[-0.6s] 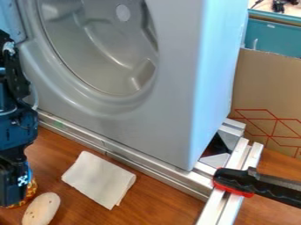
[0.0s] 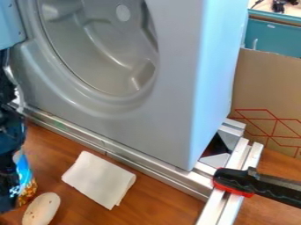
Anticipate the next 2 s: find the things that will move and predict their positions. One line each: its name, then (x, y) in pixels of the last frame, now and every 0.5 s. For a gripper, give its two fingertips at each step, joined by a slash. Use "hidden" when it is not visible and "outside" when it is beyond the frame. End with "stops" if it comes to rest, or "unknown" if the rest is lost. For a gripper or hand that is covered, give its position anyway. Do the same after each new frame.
alphabet soup can: (14, 175) (14, 175) (23, 167) (37, 152) (48, 139)
black robot gripper: (5, 211)/(0, 200) (0, 199)/(0, 189) (9, 181)/(0, 171) (23, 165)/(2, 156) (32, 152)/(4, 145)

